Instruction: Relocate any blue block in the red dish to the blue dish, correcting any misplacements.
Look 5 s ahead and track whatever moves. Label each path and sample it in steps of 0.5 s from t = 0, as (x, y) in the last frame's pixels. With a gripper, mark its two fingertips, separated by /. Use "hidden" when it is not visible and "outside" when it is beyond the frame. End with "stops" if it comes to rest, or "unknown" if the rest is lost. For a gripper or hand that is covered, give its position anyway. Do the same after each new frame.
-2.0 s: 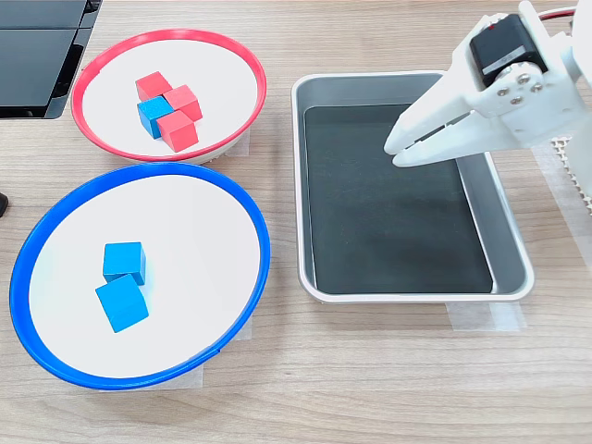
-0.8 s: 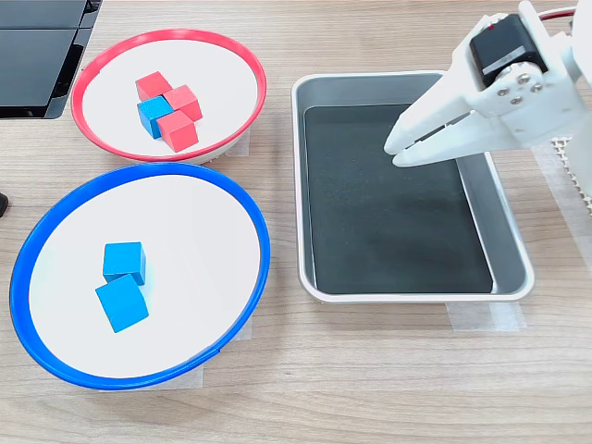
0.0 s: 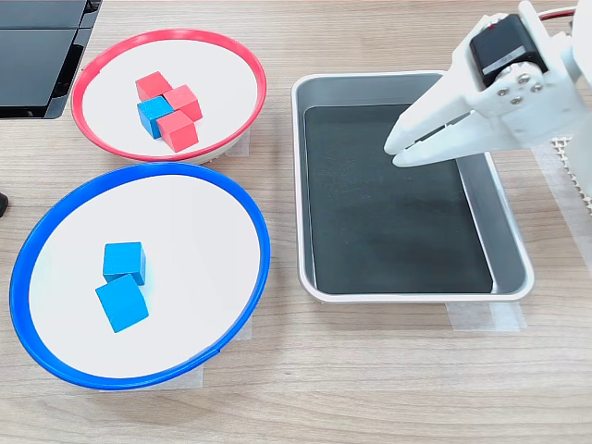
white robot gripper: (387, 151)/(395, 163) (385, 154)/(393, 166) (336, 55)/(346, 70) outside (110, 19)/(125, 19) (129, 37)/(141, 36) (148, 55)/(157, 54) (147, 66)/(154, 59) (147, 84)/(151, 69) (149, 112)/(149, 84) (148, 135)/(140, 95)

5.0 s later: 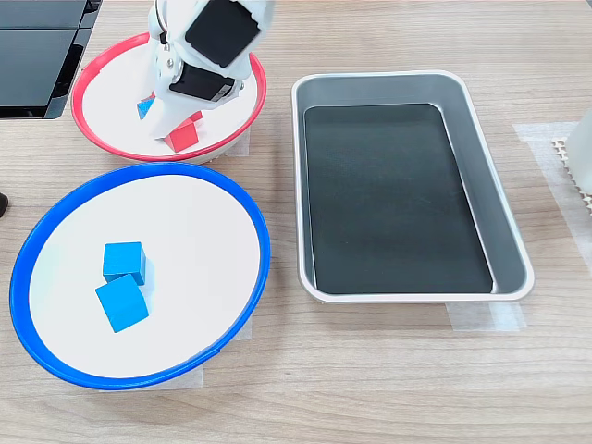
blue cube: (155, 117) (155, 117) (155, 117) (155, 117) (158, 119) (162, 122) (163, 124) (164, 126) (166, 126) (167, 125) (169, 123)
red cube: (178, 130) (178, 130) (178, 130) (185, 129) (192, 129) (199, 130) (202, 130) (204, 129) stops
red cube: (154, 90) (154, 90) (154, 90) (154, 90) (158, 91) (164, 92) (165, 91) stops
white robot gripper: (148, 135)/(140, 95) (142, 126)/(140, 82) (144, 129)/(140, 82) (150, 135)/(143, 88) (157, 142)/(149, 95) (166, 149)/(155, 101) (166, 150)/(158, 103) (166, 151)/(160, 105) (164, 151)/(163, 107) (163, 149)/(166, 110) (161, 145)/(170, 111)

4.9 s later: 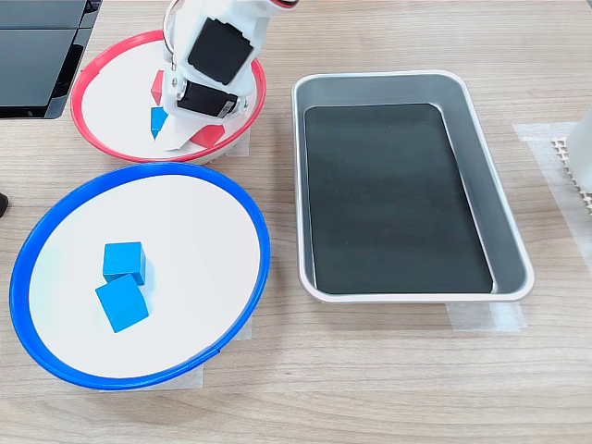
blue cube: (168, 125) (173, 116) (177, 107) (178, 149) (182, 219) (183, 266) (179, 277) (174, 283) stops
white robot gripper: (161, 147)/(169, 112) (161, 139)/(174, 106) (162, 130)/(178, 99) (156, 173)/(179, 141) (159, 239)/(184, 209) (158, 285)/(186, 254) (152, 297)/(185, 261) (139, 288)/(178, 248) (202, 142)/(225, 135) (283, 92)/(296, 102) (363, 125)/(372, 136)

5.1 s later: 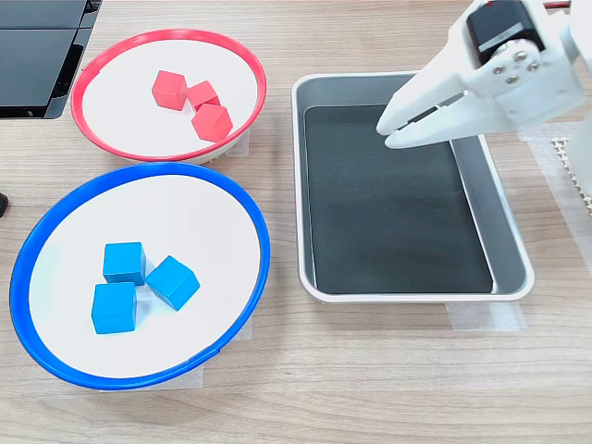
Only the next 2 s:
white robot gripper: (379, 131)/(388, 143) (381, 138)/(389, 151) (382, 144)/(390, 157) stops

